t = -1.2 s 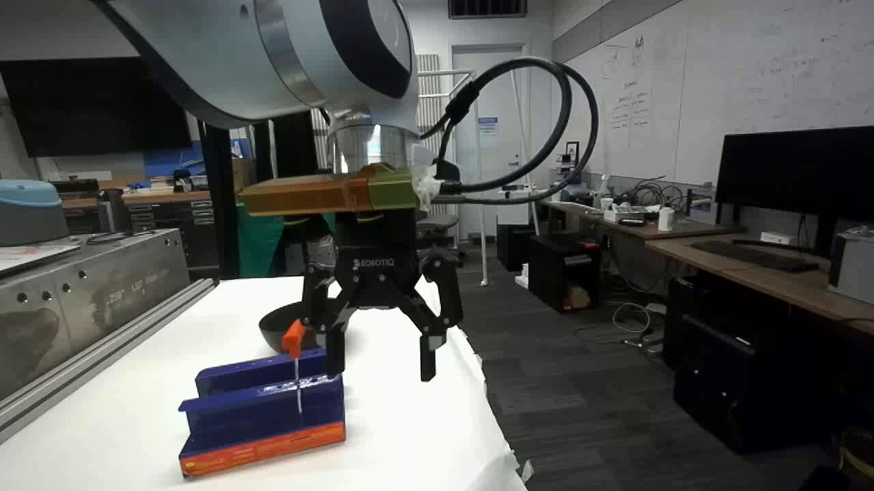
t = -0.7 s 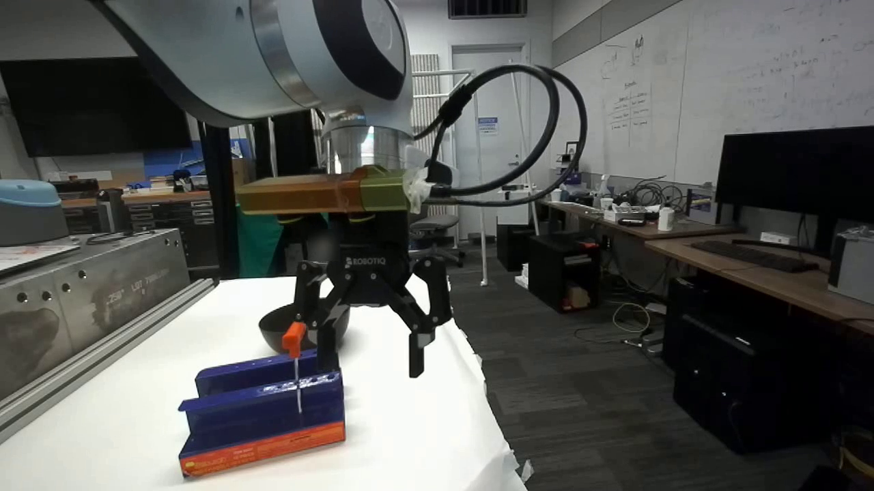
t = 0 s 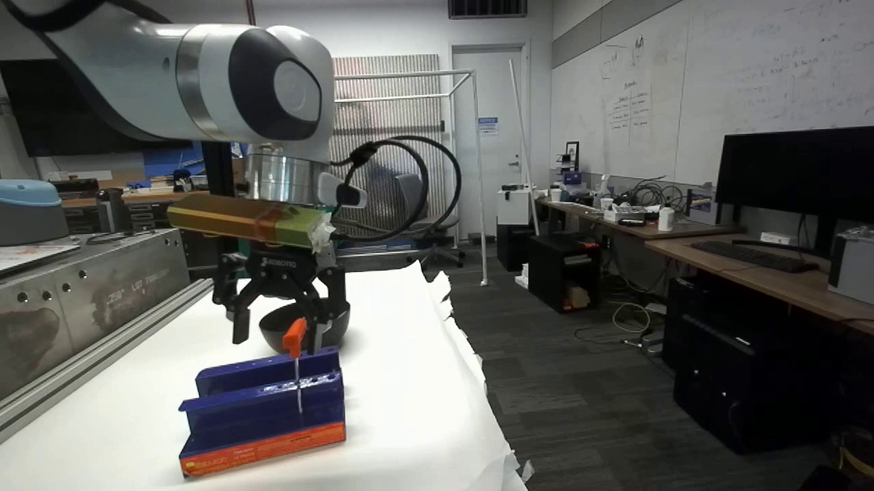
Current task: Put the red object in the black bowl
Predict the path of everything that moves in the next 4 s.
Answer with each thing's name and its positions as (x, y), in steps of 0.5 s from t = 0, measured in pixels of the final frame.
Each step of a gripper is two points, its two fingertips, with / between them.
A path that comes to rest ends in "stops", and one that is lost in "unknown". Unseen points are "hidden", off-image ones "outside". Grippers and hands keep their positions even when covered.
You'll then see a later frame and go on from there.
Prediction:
red T-handle hex key: (295, 359) (294, 361) (299, 344) (303, 312) (298, 267) (297, 277) (300, 290) (311, 311) (329, 318)
blue tool holder with orange label: (264, 412) (264, 412) (275, 408) (285, 405) stops
gripper: (312, 354)/(243, 344) (298, 362)/(253, 361) (303, 354)/(288, 356) (312, 296)/(298, 298) (310, 250)/(299, 248) (304, 275)/(297, 269) (302, 291)/(297, 285) (330, 314)/(316, 295) (351, 301)/(324, 275)

